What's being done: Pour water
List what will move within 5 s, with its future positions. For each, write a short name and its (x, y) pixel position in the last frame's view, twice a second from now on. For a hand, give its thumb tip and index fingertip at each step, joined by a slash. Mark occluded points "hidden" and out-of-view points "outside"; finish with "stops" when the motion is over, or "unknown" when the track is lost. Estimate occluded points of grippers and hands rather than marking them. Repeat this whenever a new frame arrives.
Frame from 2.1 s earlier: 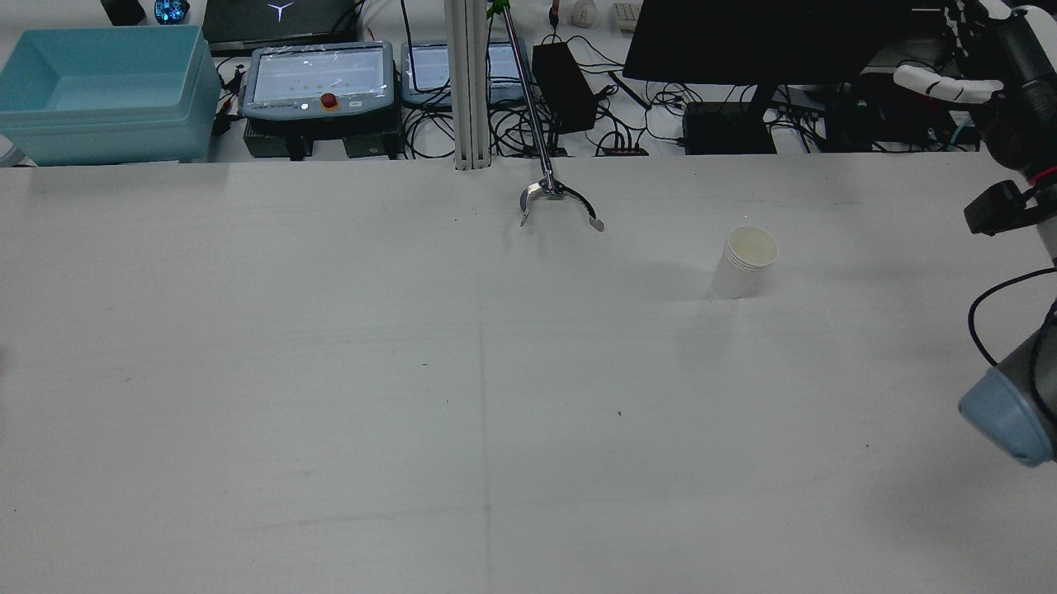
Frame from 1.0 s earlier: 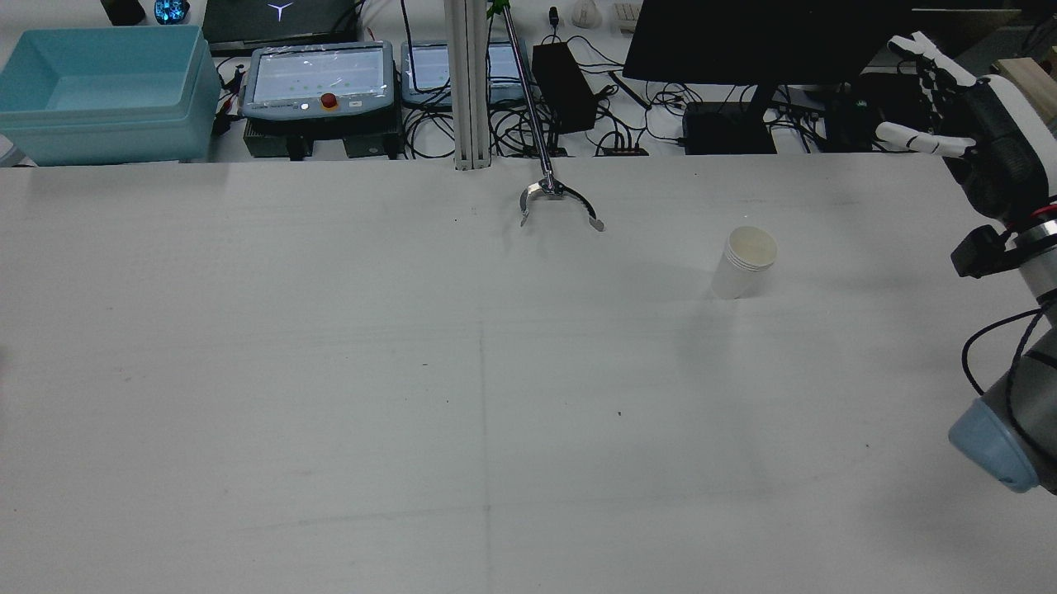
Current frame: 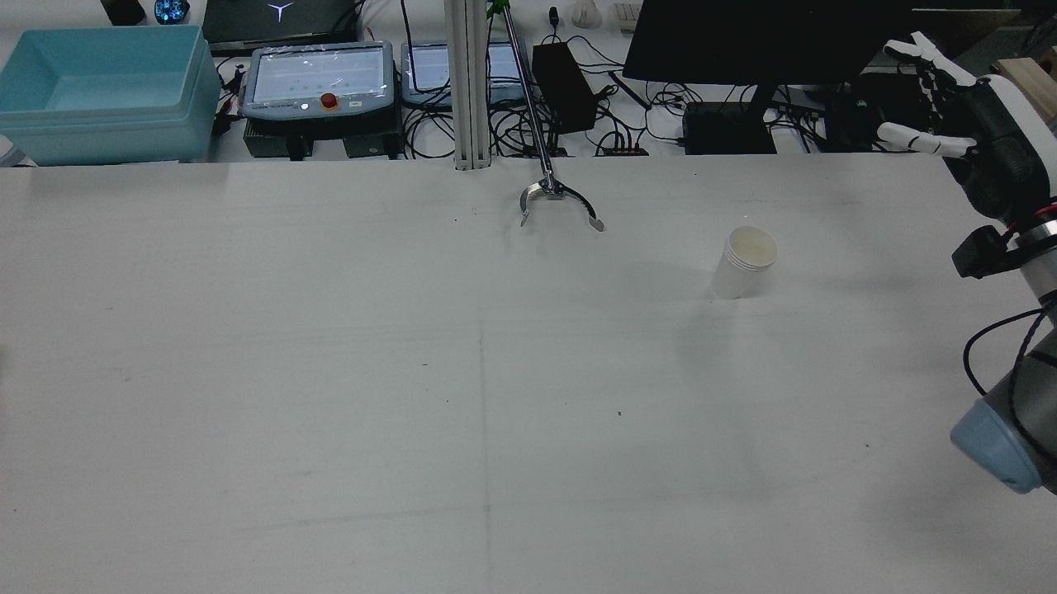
right robot hand: (879, 129)/(887, 43) (880, 125)/(887, 43) (879, 125)/(884, 42) (881, 123)/(888, 37) (891, 127)/(899, 40) (903, 134)/(910, 48) (906, 138)/(911, 55) (902, 137)/(904, 59) (795, 193)/(804, 121) (761, 245)/(771, 180) (748, 258)/(756, 202)

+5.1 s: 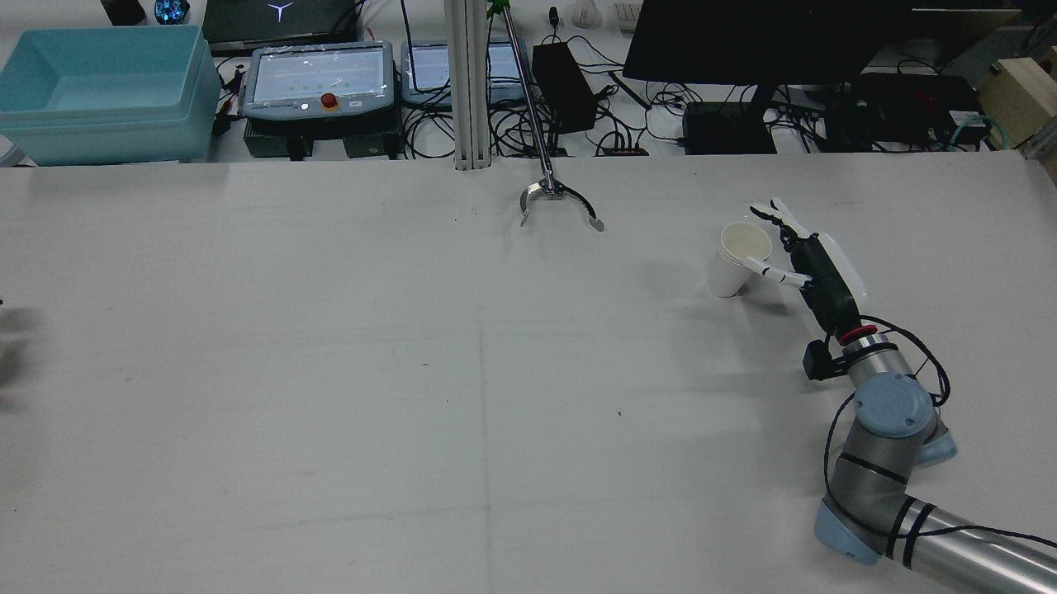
white paper cup: (738, 259) (737, 261) (734, 265) (729, 264) (731, 225) (738, 171) (708, 115) (594, 71) (568, 88) (551, 110) (588, 109)
beige cup: hidden hidden hidden hidden (10, 304) (125, 268) (278, 294) (331, 317) (343, 311) (353, 303) (334, 287)
left robot hand: outside outside outside outside (13, 361)/(30, 279) (133, 329)/(161, 250) (276, 358)/(316, 282) (325, 381)/(369, 305) (337, 377)/(382, 300) (347, 371)/(393, 293) (329, 355)/(374, 276)
right robot hand: (745, 261)/(751, 206) (723, 267)/(730, 210) (713, 275)/(715, 229) (708, 266)/(712, 234) (705, 218)/(718, 184) (708, 168)/(722, 125) (666, 124)/(685, 73) (545, 106)/(567, 28) (521, 129)/(544, 38) (506, 153)/(528, 53) (540, 150)/(563, 53)

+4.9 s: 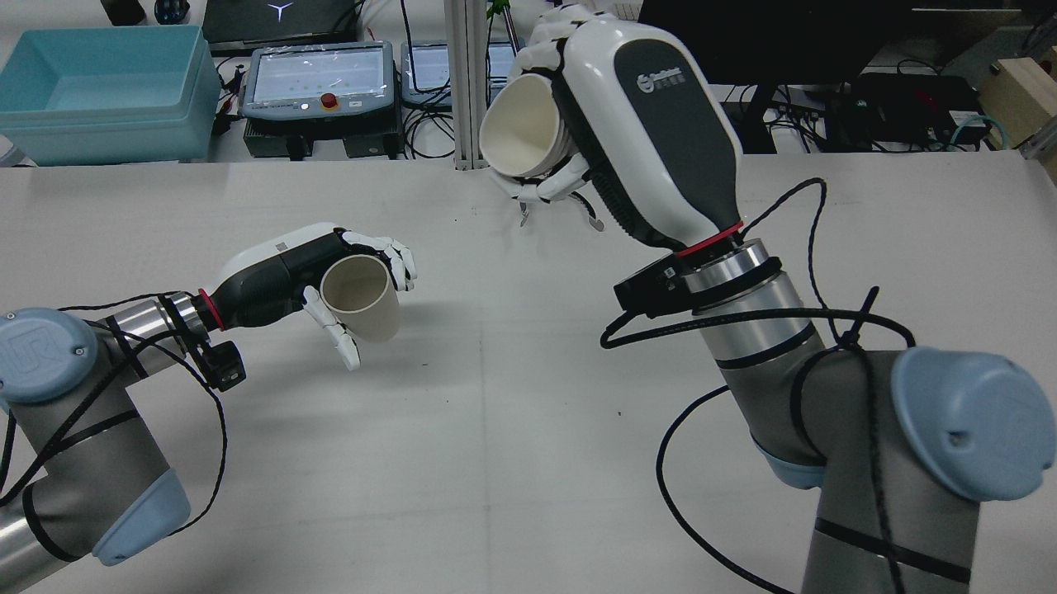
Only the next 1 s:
white paper cup: (537, 127) (805, 33) (950, 42)
beige cup: (362, 297) (215, 243) (95, 266)
left robot hand: (355, 366)/(401, 287) (217, 308)/(256, 231) (102, 327)/(135, 249)
right robot hand: (494, 173)/(515, 64) (736, 50)/(764, 8) (899, 41)/(921, 0)

